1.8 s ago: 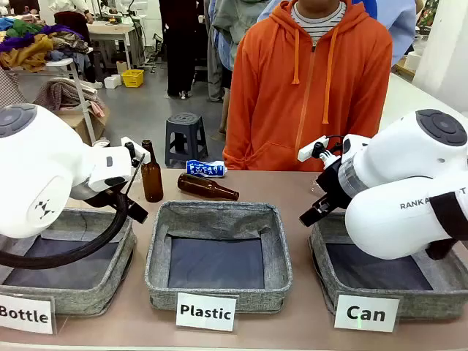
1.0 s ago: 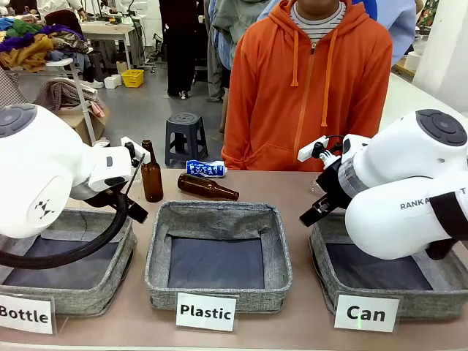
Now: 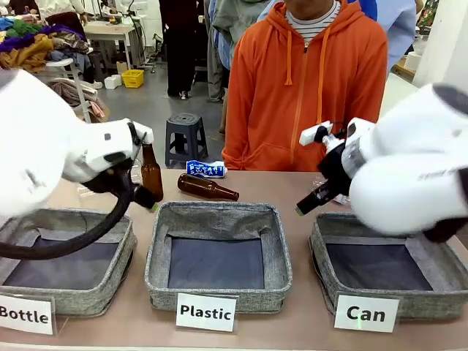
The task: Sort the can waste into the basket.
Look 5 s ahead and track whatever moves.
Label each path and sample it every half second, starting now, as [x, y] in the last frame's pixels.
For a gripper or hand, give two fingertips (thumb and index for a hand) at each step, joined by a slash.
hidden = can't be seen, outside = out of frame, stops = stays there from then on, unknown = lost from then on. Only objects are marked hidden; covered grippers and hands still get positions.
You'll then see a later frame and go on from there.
brown glass bottle: [151, 174] [151, 174] [151, 174] [151, 174] [151, 174] [142, 177] [120, 185] [98, 193] [76, 209] [53, 236] [30, 264]
hand on the left: outside outside outside outside outside [157, 179]/[127, 183] [138, 187]/[105, 187] [118, 195]/[83, 190] [113, 193]/[80, 186] [129, 176]/[103, 171] [144, 159]/[127, 156]
robot's left gripper: [151, 211]/[124, 196] [82, 180]/[75, 184] outside outside outside [18, 111]/[18, 141] [99, 130]/[86, 153] outside outside outside outside
robot's right gripper: [325, 195]/[299, 210] [391, 166]/[378, 155] outside outside outside stops

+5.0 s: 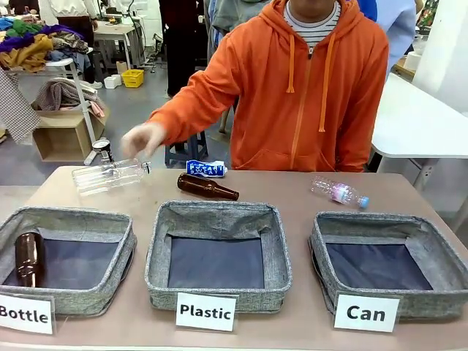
brown glass bottle: [30, 264] [39, 263] [44, 262] stops
brown glass bottle: [205, 188] [205, 188] [205, 188] [205, 188] [205, 188] [205, 188] [205, 188] [205, 188] [193, 184] [178, 179] [163, 174]
hand on the left: [144, 159]/[127, 156] [245, 132]/[243, 140] [231, 173]/[225, 178] outside outside [239, 170]/[232, 175] [246, 139]/[243, 146] [230, 141]/[220, 152] [212, 150]/[196, 163] [193, 157]/[174, 173] [175, 165]/[151, 184]
robot's left gripper: outside outside [129, 131]/[106, 143] [166, 168]/[139, 172] [174, 179]/[146, 180] [213, 163]/[193, 152] [195, 158]/[198, 143] [95, 116]/[118, 102] outside [38, 123]/[64, 112] [108, 114]/[122, 111]

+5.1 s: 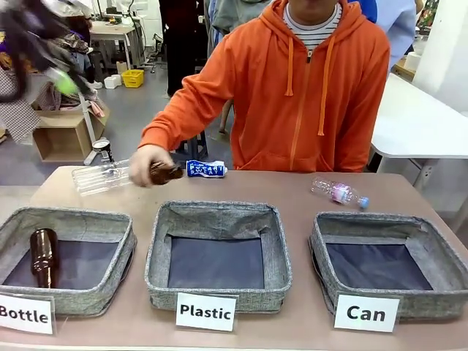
brown glass bottle: [160, 173] [108, 226] [91, 257] [94, 263] stops
hand on the left: [172, 166]/[147, 186] [126, 226]/[96, 229] [106, 239]/[74, 233] [164, 170]/[147, 173] [229, 138]/[224, 147] outside outside outside outside outside outside
hand on the right: outside outside outside outside outside outside outside outside outside [325, 161]/[327, 170] [331, 189]/[331, 200]
robot's left gripper: [79, 97]/[98, 98] outside outside outside [112, 100]/[115, 100] [200, 154]/[193, 143] [205, 156]/[202, 145] [206, 158]/[208, 143] [207, 160]/[216, 141] [197, 165]/[205, 148] [202, 177]/[208, 160]

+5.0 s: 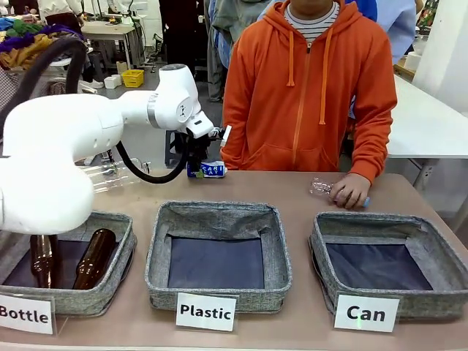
blue Pocari Sweat can: [206, 169] [206, 169] [199, 154] [150, 94] [108, 87] [69, 95] [31, 103] [58, 128] [101, 157] [150, 172] [206, 165]
small plastic bottle with pink label and blue cap: [339, 193] [331, 184] [302, 182] [263, 220] [245, 242] [234, 259] [222, 275] [220, 278] stops
hand on the right: [331, 189]/[331, 200] [325, 178]/[325, 189] [295, 174]/[295, 188] [252, 209]/[256, 231] [252, 206]/[258, 225] [262, 191]/[270, 204] [273, 176]/[281, 184] [292, 173]/[299, 179] [314, 173]/[319, 179] [327, 173]/[331, 178] outside
robot's left gripper: [202, 177]/[208, 160] [202, 177]/[203, 173] [199, 167]/[199, 164] [149, 105]/[152, 99] [73, 53]/[81, 49] [6, 78]/[20, 75] [13, 116]/[30, 116] [36, 119]/[52, 118] [41, 186]/[63, 185] [166, 171]/[174, 160] [185, 164]/[192, 152]

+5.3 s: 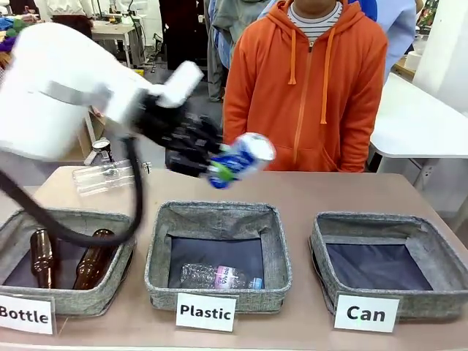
blue Pocari Sweat can: [240, 160] [390, 220] [442, 246] [417, 244] [371, 244] [380, 268] [382, 275] stops
large clear plastic bottle: [110, 176] [110, 176] [110, 176] [110, 176] [110, 176] [110, 177] [119, 172] [143, 152] [171, 146] [202, 169] [219, 222]
hand on the left: outside [240, 141]/[237, 148] [192, 152]/[179, 155] [145, 166]/[121, 161] [118, 178]/[89, 165] [117, 182]/[84, 167] [127, 178]/[96, 161] [156, 149]/[121, 136] [193, 142]/[156, 152] [226, 162]/[195, 184] [241, 195]/[218, 209]
robot's left gripper: [226, 175]/[232, 163] [397, 231]/[402, 215] [420, 255]/[423, 241] [419, 254]/[427, 223] [419, 255]/[427, 220] [405, 236]/[408, 202] [311, 159]/[315, 129] [54, 79]/[71, 80] outside outside outside
robot's right gripper: outside outside outside outside outside outside outside [436, 226]/[438, 190] [419, 215]/[430, 172] stops

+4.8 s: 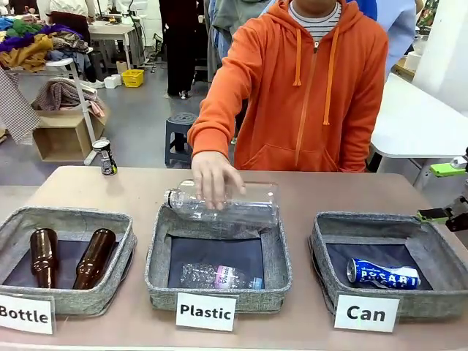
large clear plastic bottle: [223, 203] [214, 249] [215, 253] stops
hand on the left: [244, 192]/[220, 208] [238, 198]/[214, 211] [234, 185]/[217, 194] [246, 144]/[236, 153] [237, 163]/[229, 169] [233, 174]/[225, 179] outside outside outside outside outside
robot's left gripper: outside outside [7, 92]/[26, 87] [44, 131]/[51, 113] [45, 129]/[52, 111] [68, 149]/[70, 132] [79, 155]/[80, 140] [95, 159]/[95, 149] [101, 165]/[103, 155] [111, 164]/[113, 154] [118, 160]/[118, 159]

